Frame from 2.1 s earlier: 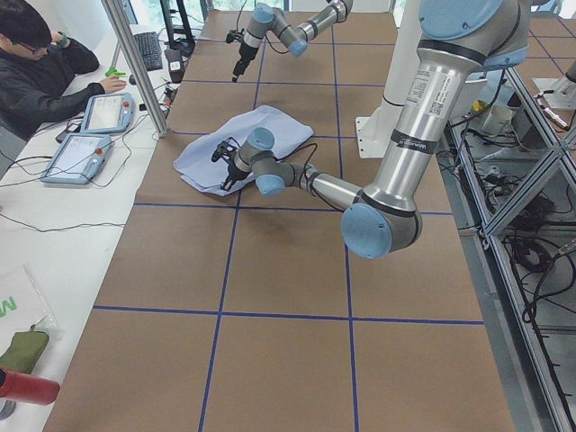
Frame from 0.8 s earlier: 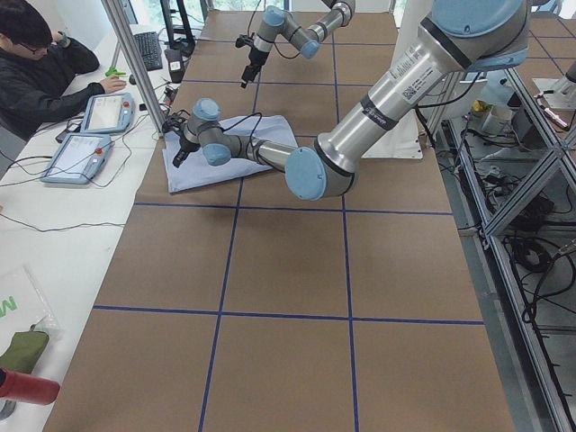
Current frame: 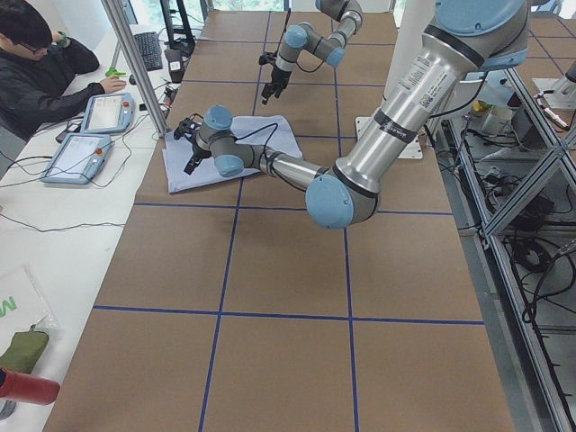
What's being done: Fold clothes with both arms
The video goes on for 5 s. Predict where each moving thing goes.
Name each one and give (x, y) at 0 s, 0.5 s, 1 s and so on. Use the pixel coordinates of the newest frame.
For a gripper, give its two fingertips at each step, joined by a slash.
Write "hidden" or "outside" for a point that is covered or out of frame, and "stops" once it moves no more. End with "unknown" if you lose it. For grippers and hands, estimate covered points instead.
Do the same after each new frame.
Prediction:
robot's left gripper: (191, 174)/(203, 158) (191, 175)/(204, 159) (191, 175)/(204, 159) (192, 176)/(204, 159) (192, 177)/(204, 160) (192, 177)/(204, 161) (194, 174)/(206, 157) (242, 157)/(250, 138) (279, 162)/(280, 141) (294, 167)/(292, 148) (300, 168)/(298, 150)
robot's right gripper: (273, 113)/(284, 107) (276, 123)/(287, 117) (276, 127)/(287, 121) (275, 127)/(284, 122) (274, 130)/(282, 126) (275, 130)/(279, 128) (276, 129)/(277, 128) stops

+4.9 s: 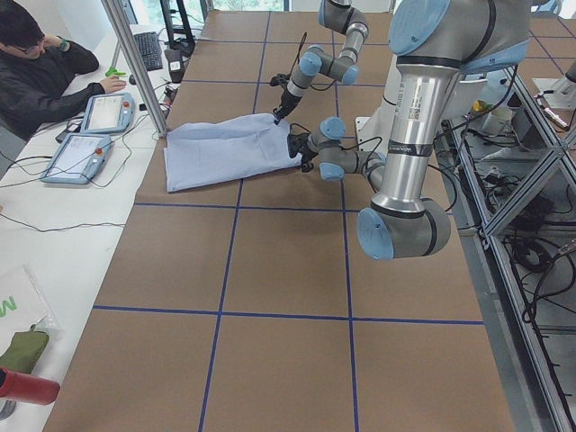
light blue shirt: (231, 152) (231, 152) (231, 151) (241, 146) (259, 137) (271, 134) (284, 132) (282, 132) (278, 133) stops
robot's left gripper: (299, 168)/(296, 150) (301, 166)/(299, 152) (300, 157)/(300, 157) (300, 150)/(300, 150) (314, 118)/(314, 118) (328, 98)/(328, 97) (310, 109)/(310, 109) (285, 119)/(285, 119) (259, 136)/(259, 135) (249, 147)/(249, 147) (247, 155)/(247, 148)
robot's right gripper: (276, 125)/(277, 124) (276, 124)/(277, 123) (276, 123)/(277, 123) (277, 121)/(278, 121) (300, 95)/(301, 95) (322, 73)/(323, 73) (302, 86)/(303, 86) (275, 98)/(276, 97) (261, 112)/(262, 111) (256, 119)/(257, 118) (250, 122)/(256, 117)

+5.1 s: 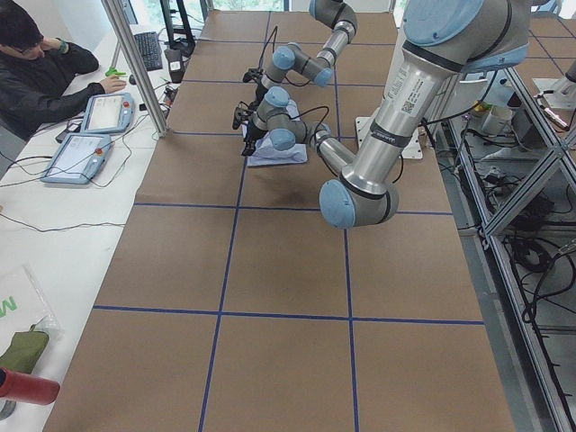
robot's left gripper: (244, 155)/(246, 145) (230, 162)/(240, 145) (207, 196)/(227, 181) (186, 242)/(213, 228) (210, 278)/(234, 256) (228, 304)/(245, 275) (238, 308)/(252, 278) (241, 314)/(254, 282) (240, 313)/(254, 281) (246, 314)/(259, 282) (246, 314)/(259, 283)
robot's right gripper: (248, 121)/(257, 115) (248, 107)/(256, 99) (253, 62)/(256, 53) (268, 19)/(266, 11) (295, 9)/(293, 2) (299, 6)/outside stops

